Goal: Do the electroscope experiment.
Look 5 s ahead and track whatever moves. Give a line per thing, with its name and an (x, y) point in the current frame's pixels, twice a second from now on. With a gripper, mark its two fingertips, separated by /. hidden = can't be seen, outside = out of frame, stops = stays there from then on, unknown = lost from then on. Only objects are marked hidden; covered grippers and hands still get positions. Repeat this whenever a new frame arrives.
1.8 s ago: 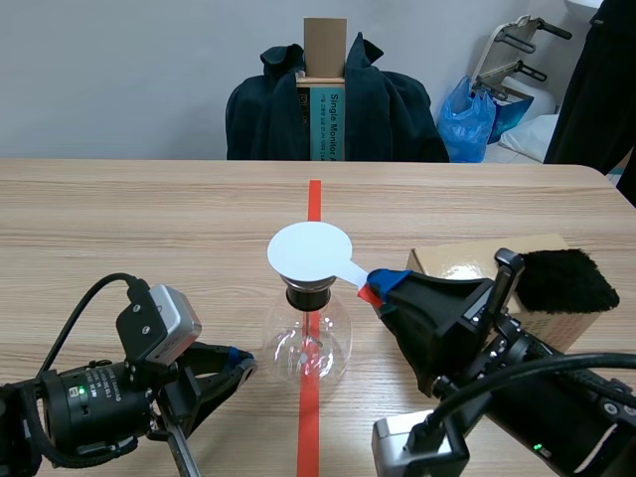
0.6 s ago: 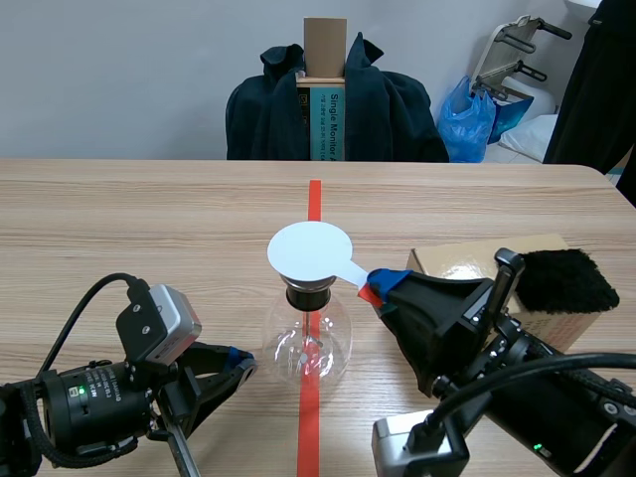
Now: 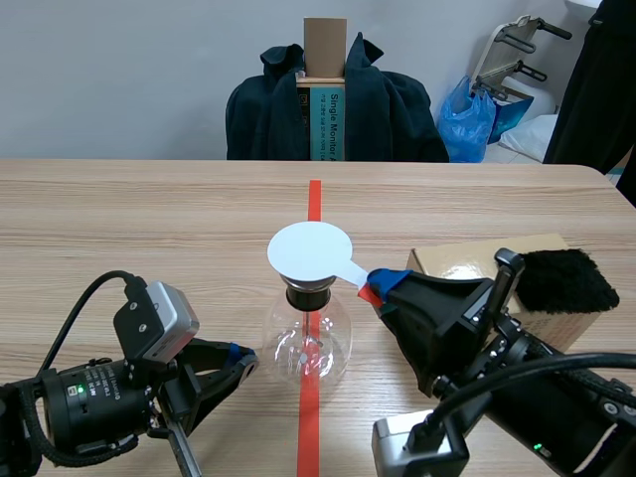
white disc paddle with red-taped handle: (318, 257) (318, 257) (375, 228) (394, 219) (355, 240) (317, 261) (355, 239) (402, 213) (376, 226) (339, 248) (318, 258)
robot's right gripper: (373, 289)/(374, 288) (374, 289)/(374, 288) (428, 255)/(428, 253) (435, 252)/(435, 251) (374, 289)/(374, 288) (366, 297)/(366, 296) (409, 264)/(409, 263) (456, 244)/(456, 243) (397, 272)/(398, 270) (366, 297)/(366, 296) (366, 297)/(366, 296)

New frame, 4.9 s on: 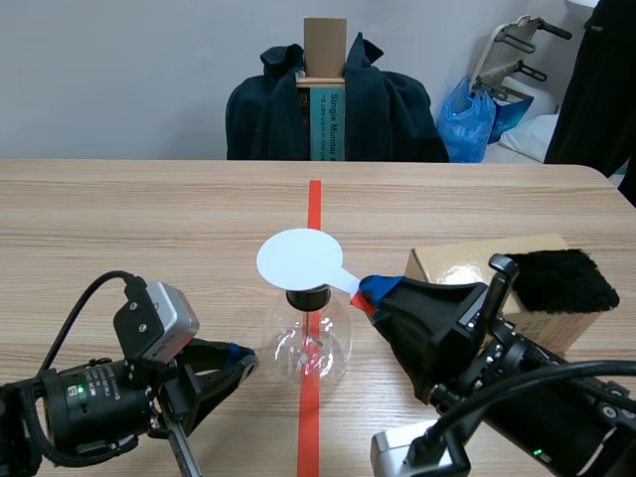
white disc paddle with red-taped handle: (309, 265) (354, 230) (398, 194) (443, 159) (586, 38) (503, 229) (471, 268) (474, 267) (480, 272) (478, 277) (477, 282)
robot's left gripper: (249, 356)/(249, 356) (249, 356)/(249, 356) (249, 356)/(249, 356) (249, 356)/(249, 356) (185, 348)/(206, 388) (104, 319)/(145, 418) (100, 301)/(147, 399) (97, 296)/(147, 391) (97, 296)/(147, 391) (97, 296)/(147, 391) (93, 287)/(145, 379)
robot's right gripper: (366, 297)/(366, 296) (392, 275)/(393, 274) (454, 245)/(454, 244) (483, 203)/(484, 202) outside (537, 274)/(538, 273) (501, 310)/(501, 309) (504, 310)/(505, 309) (508, 315)/(510, 313) (495, 346)/(537, 275) (534, 417)/(576, 334)

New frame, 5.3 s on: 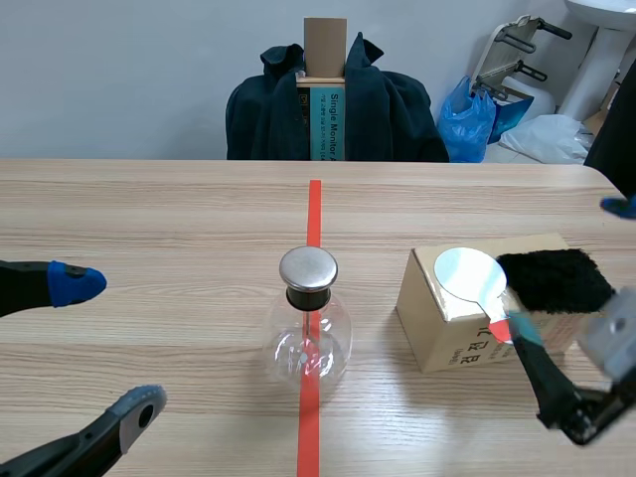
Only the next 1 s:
robot's right gripper: (514, 314)/(603, 212) (458, 192)/(549, 100) (414, 220)/(499, 137)

